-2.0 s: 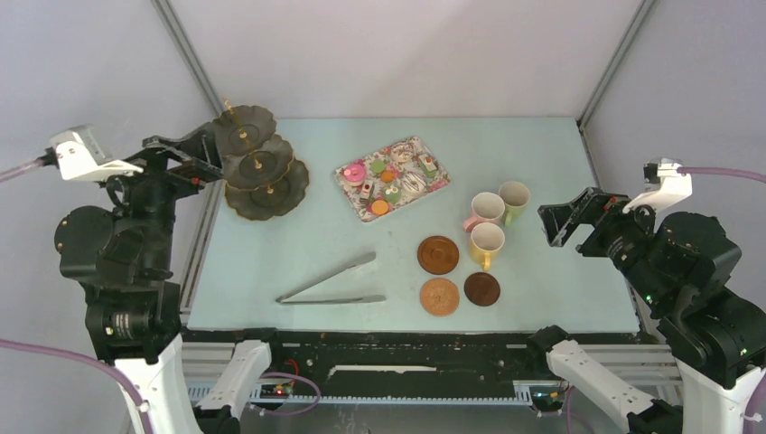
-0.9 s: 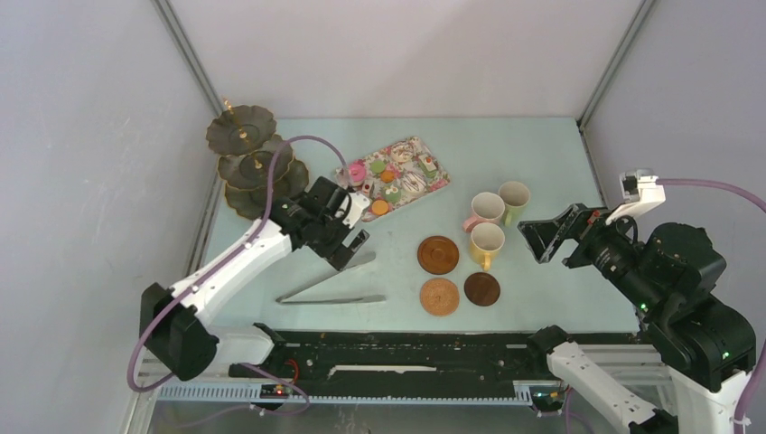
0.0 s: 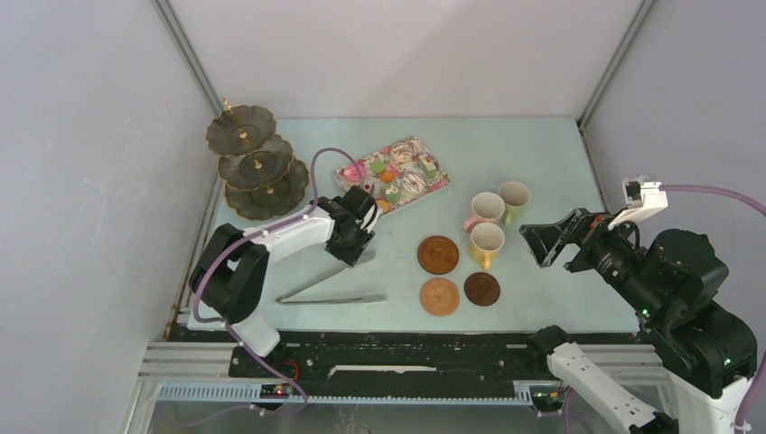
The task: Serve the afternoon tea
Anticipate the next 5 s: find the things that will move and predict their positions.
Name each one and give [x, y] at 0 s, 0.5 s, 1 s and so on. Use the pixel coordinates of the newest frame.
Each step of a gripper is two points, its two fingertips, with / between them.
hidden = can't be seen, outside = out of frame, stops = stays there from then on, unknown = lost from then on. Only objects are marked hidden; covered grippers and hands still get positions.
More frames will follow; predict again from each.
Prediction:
metal tongs: [339, 283] [335, 276] [355, 280] [348, 272] [349, 275] [350, 274] [351, 273] [348, 271] [347, 269] [348, 271] [364, 257]
robot's left gripper: [342, 258]/[352, 265] [350, 247]/[352, 248] [347, 242]/[347, 242] [322, 238]/[337, 237] [321, 255]/[352, 253] [329, 270]/[361, 272] [334, 267]/[366, 270] [332, 267]/[362, 269] [336, 267]/[365, 268] [337, 272]/[362, 273] [351, 255]/[375, 256]
robot's right gripper: [523, 225]/[560, 222] [527, 226]/[565, 224] [527, 227]/[565, 225] [527, 227]/[564, 225] [518, 227]/[555, 226] [511, 228]/[546, 227] [508, 228]/[543, 227] [498, 230]/[532, 230] [496, 230]/[529, 230] [496, 231]/[529, 231] [503, 233]/[537, 234]

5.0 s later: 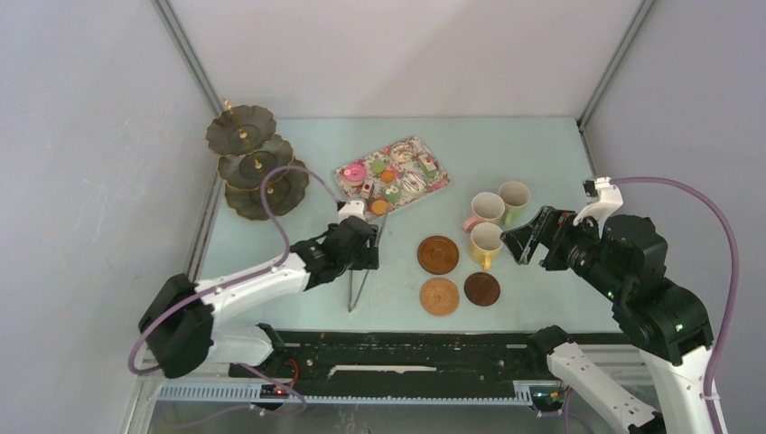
metal tongs: [365, 255] [375, 260] [379, 262] [376, 260] [374, 258] [368, 248] [346, 213] [349, 202] [343, 190] [350, 190] [351, 191]
robot's left gripper: [352, 254]/[376, 255] [359, 256]/[389, 261] [357, 264]/[389, 271] [358, 259]/[388, 262] [360, 265]/[379, 267] [359, 251]/[378, 251] [345, 223]/[358, 212] [341, 207]/[355, 198] [336, 196]/[352, 193] [345, 196]/[361, 196] [346, 196]/[360, 196]
robot's right gripper: [503, 233]/[537, 234] [500, 232]/[534, 233] [488, 231]/[520, 232] [480, 232]/[512, 232] [488, 230]/[520, 232] [496, 226]/[527, 231] [516, 225]/[549, 232] [521, 216]/[557, 220] [518, 207]/[556, 212] [522, 205]/[560, 211] [525, 206]/[564, 211]

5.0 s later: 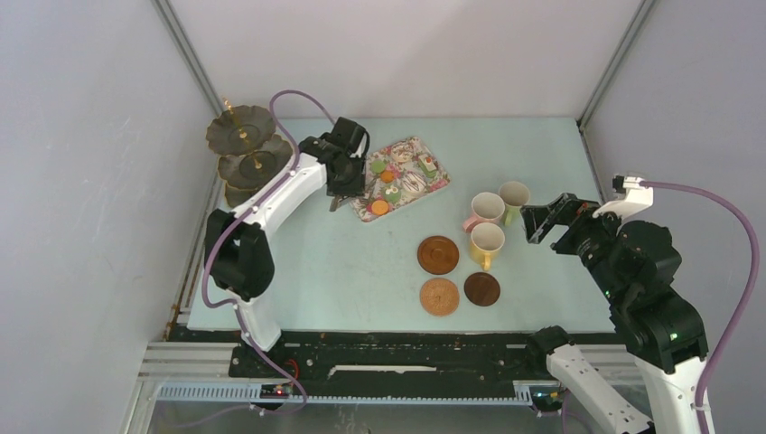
metal tongs: [351, 191] [354, 195] [354, 197] [354, 198] [353, 198] [353, 199] [353, 201] [352, 201] [327, 204] [285, 222] [268, 217]
pink cake slice: [365, 189] hidden hidden hidden [365, 189] [365, 189] hidden hidden [339, 182] [291, 198] [270, 193]
robot's left gripper: [346, 197]/[360, 197] [349, 202]/[362, 202] [348, 205]/[361, 205] [347, 204]/[360, 205] [345, 203]/[358, 203] [346, 203]/[359, 204] [347, 206]/[359, 207] [350, 204]/[357, 204] [318, 208]/[325, 206] [285, 226]/[290, 222] [270, 222]/[275, 218]

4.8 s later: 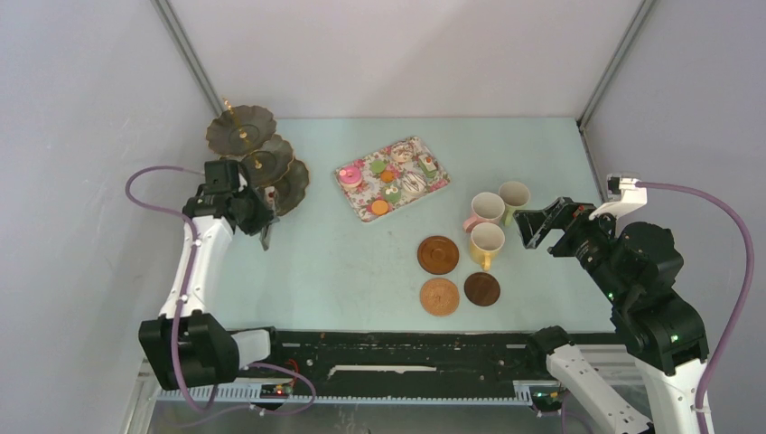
metal tongs: [268, 219] [269, 213] [273, 213] [275, 213] [273, 215] [305, 226] [358, 205] [374, 192] [372, 200] stops
robot's left gripper: [270, 224]/[276, 220] [272, 216]/[277, 212] [277, 219]/[282, 214] [276, 220]/[285, 211] [274, 220]/[283, 211] [306, 231]/[317, 224] [359, 206]/[371, 202] [378, 191]/[391, 190] [369, 203]/[383, 204] stops

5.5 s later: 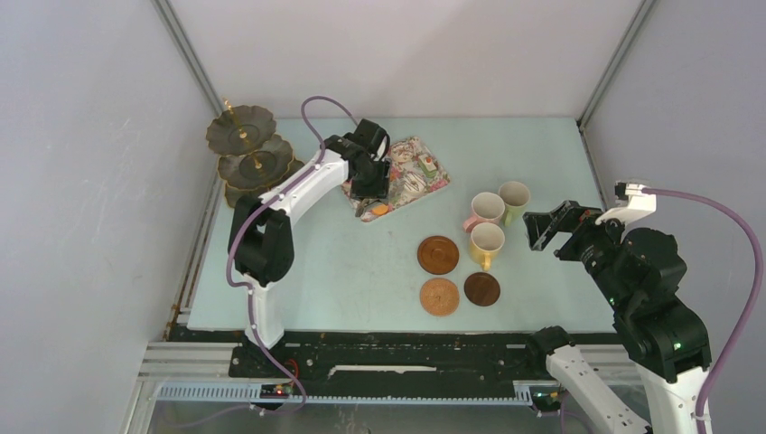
metal tongs: [375, 199] [373, 200] [368, 196] [310, 217] [254, 240] [251, 228] [248, 216] [251, 216] [253, 216] [255, 220] [258, 231]
round green cake: [391, 193] [390, 192] [384, 184] [320, 197] [256, 218] [254, 209] [253, 199] [255, 200] stops
robot's left gripper: [371, 202]/[386, 203] [372, 203]/[383, 204] [365, 197]/[374, 197] [304, 226]/[313, 224] [248, 248]/[257, 243] [242, 230]/[250, 225] [246, 219]/[254, 214] [249, 221]/[257, 215] [249, 221]/[260, 213] [253, 223]/[264, 216] [255, 236]/[267, 229]
robot's right gripper: [528, 212]/[567, 216] [527, 213]/[567, 217] [525, 214]/[564, 217] [515, 219]/[552, 218] [509, 218]/[546, 216] stops

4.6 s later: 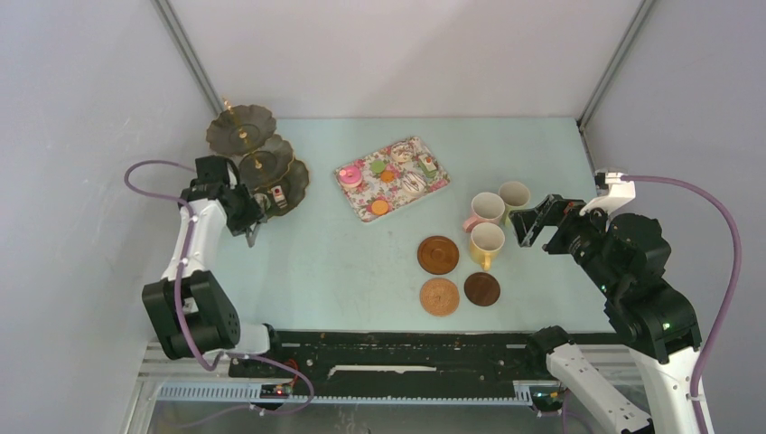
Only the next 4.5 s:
metal tongs: [255, 221] [258, 234] [340, 215] [400, 178] [425, 167] [430, 168] [431, 172] [432, 177] [433, 182] [428, 175]
robot's left gripper: [253, 228]/[264, 221] [259, 236]/[271, 229] [343, 219]/[354, 214] [407, 179]/[417, 172] [426, 169]/[436, 161] [427, 177]/[438, 169] [429, 181]/[440, 172] [430, 185]/[440, 176] [432, 185]/[438, 180] [429, 179]/[435, 175]
robot's right gripper: [513, 211]/[551, 212] [509, 213]/[547, 213] [514, 214]/[552, 215] [519, 220]/[557, 222] [524, 222]/[563, 224] [526, 223]/[566, 224] stops

